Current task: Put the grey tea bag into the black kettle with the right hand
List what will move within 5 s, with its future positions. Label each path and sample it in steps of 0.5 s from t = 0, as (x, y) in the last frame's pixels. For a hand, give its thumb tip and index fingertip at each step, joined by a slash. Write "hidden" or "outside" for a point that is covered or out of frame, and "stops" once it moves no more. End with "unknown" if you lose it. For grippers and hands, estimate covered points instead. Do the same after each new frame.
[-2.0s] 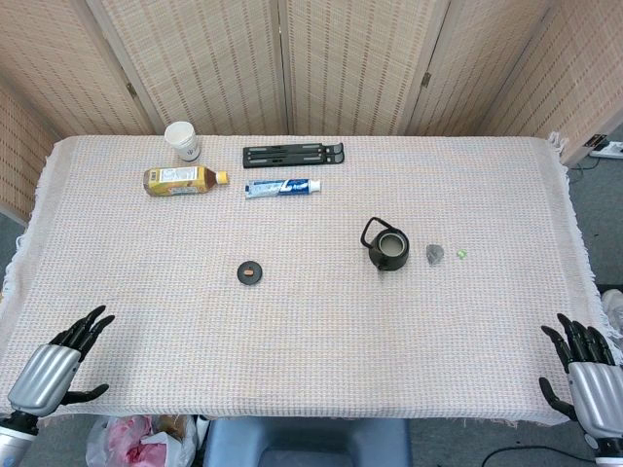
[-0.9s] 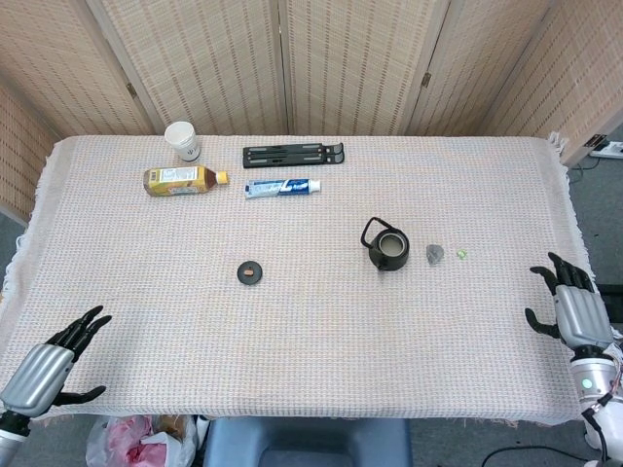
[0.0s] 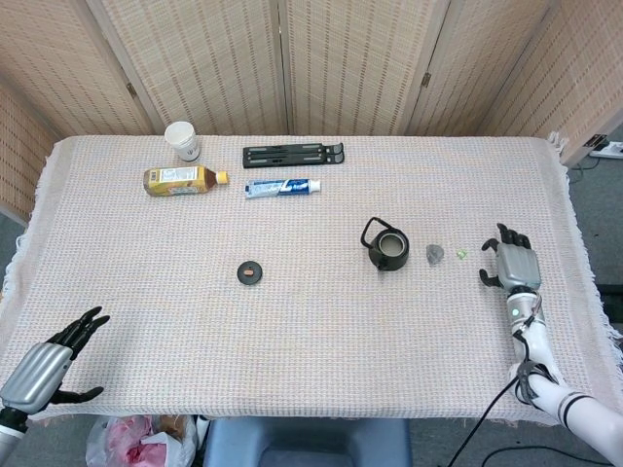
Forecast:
right robot hand: (481, 270)/(483, 249) (463, 263)/(464, 245) (459, 262)/(460, 247) (458, 262)/(459, 250) (458, 260)/(459, 252) (458, 259)/(459, 254) (459, 257)/(460, 254) (458, 254)/(459, 251) (452, 246)/(453, 242) (443, 234)/(444, 230) (436, 217)/(437, 213)

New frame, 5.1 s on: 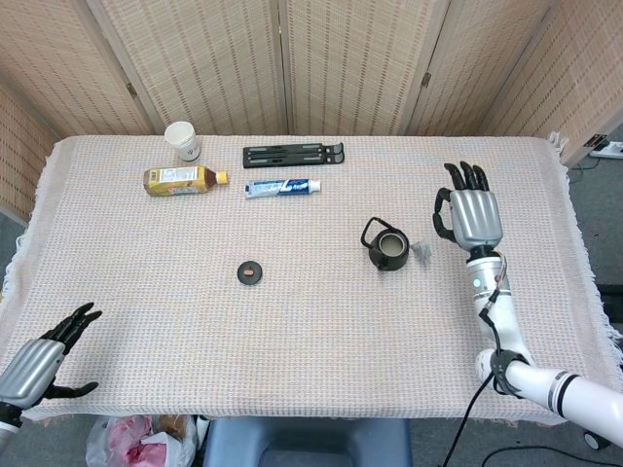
grey tea bag: (422, 250) (408, 230) (395, 233) (392, 237) stops
left robot hand: (97, 383)/(101, 312) (93, 380)/(95, 308) (91, 379)/(92, 307) (90, 379)/(90, 307) (89, 381)/(90, 309) (91, 382)/(93, 310) stops
right robot hand: (435, 215)/(436, 211) (421, 198)/(422, 195) (410, 198)/(411, 195) (400, 208)/(401, 203) (395, 228)/(396, 223) (399, 252)/(398, 245) (406, 279)/(401, 257) (415, 298)/(403, 249) (433, 272)/(413, 243) (424, 261)/(406, 237) (415, 263)/(398, 241)

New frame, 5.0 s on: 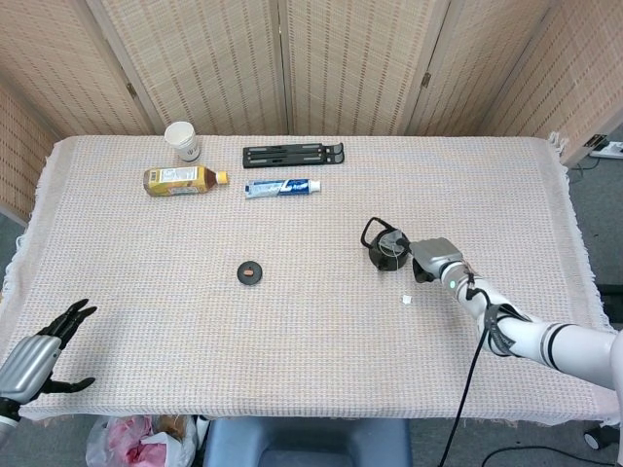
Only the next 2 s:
right robot hand: (415, 263)/(398, 241) (408, 265)/(392, 244) (410, 261)/(398, 239) (445, 270)/(421, 237) (544, 344)/(531, 289)

